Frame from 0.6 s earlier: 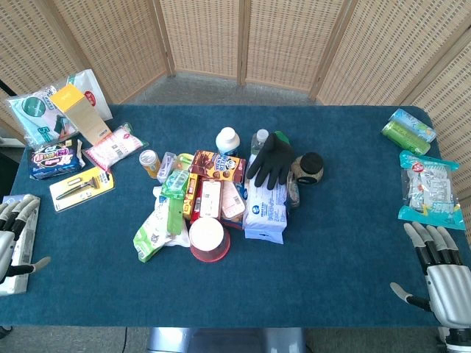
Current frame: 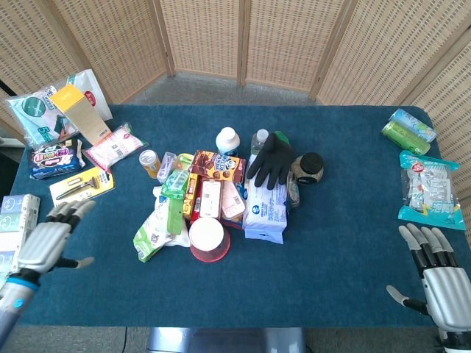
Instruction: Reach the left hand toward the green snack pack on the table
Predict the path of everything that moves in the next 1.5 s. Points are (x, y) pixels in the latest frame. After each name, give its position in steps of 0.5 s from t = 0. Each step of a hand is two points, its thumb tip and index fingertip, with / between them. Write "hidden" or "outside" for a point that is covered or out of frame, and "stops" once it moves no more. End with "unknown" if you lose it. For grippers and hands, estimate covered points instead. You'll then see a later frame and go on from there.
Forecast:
left robot hand: (93, 259)/(95, 201) (144, 251)/(152, 198) (163, 245)/(169, 198) (166, 240)/(169, 206)
right robot hand: (387, 287)/(400, 227) (389, 286)/(405, 225) (393, 285)/(410, 224) (394, 285)/(411, 224)

